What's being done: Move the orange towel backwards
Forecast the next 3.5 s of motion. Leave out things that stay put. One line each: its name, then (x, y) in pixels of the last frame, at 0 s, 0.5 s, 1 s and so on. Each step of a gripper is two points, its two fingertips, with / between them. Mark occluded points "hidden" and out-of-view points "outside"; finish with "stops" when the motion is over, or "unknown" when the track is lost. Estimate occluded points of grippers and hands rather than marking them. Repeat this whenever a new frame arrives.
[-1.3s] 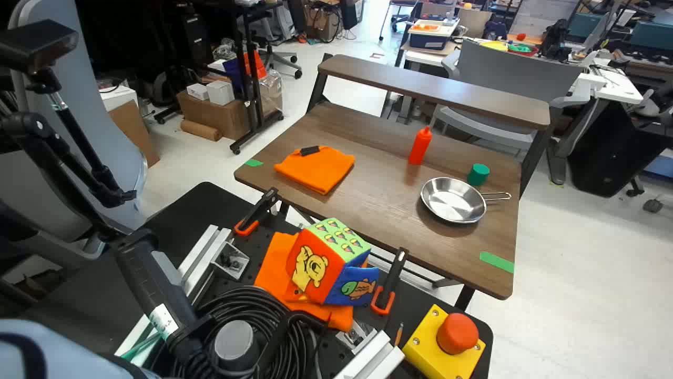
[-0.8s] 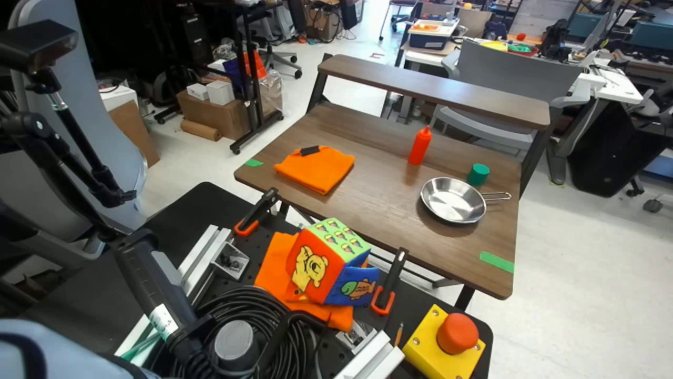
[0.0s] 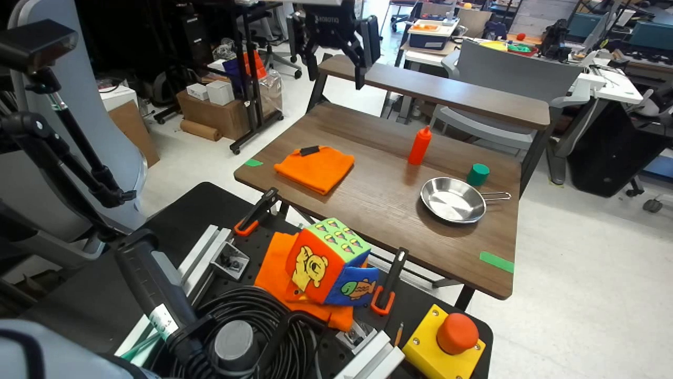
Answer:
orange towel: (317, 168) (317, 168) (317, 168) (319, 167) (337, 158) (349, 150) (353, 144) (356, 139)
gripper: (359, 87)/(317, 80) (348, 134)/(310, 126) (329, 157)/(295, 147) (327, 177)/(296, 166) (349, 165)/(320, 155) (364, 153)/(336, 145) (371, 138)/(343, 136) (368, 119)/(339, 119)

